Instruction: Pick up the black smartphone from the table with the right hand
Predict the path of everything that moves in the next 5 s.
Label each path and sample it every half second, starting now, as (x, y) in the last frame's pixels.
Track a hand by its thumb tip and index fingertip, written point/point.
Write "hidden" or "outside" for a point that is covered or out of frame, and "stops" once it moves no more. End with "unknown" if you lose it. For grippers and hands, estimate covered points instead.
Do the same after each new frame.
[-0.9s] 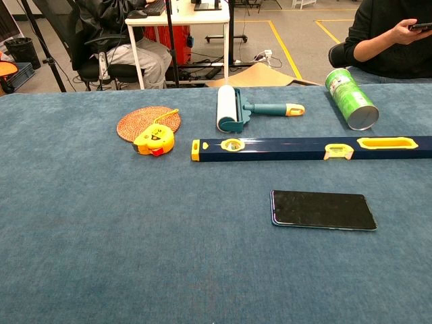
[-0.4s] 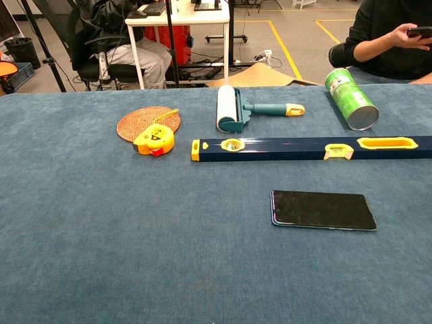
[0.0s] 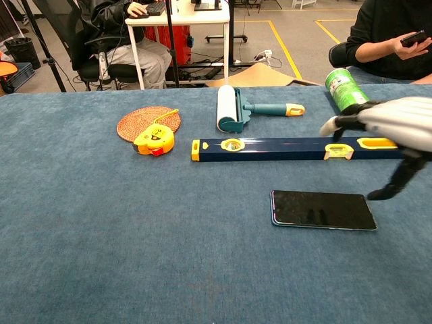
black smartphone with light blue back: (323, 210) (323, 210) (323, 210) (323, 210) (321, 209) (306, 185) (299, 159) (305, 134) (306, 145) (320, 169) (326, 186)
right robot hand: (369, 197)/(321, 133) (314, 214)/(268, 169) (313, 227)/(277, 181) (311, 233)/(281, 188) (311, 232)/(281, 189) (295, 205)/(272, 157) (290, 172)/(277, 120) (298, 135)/(301, 87) (302, 135)/(318, 109) (321, 156)/(335, 138) (341, 152)/(357, 106)

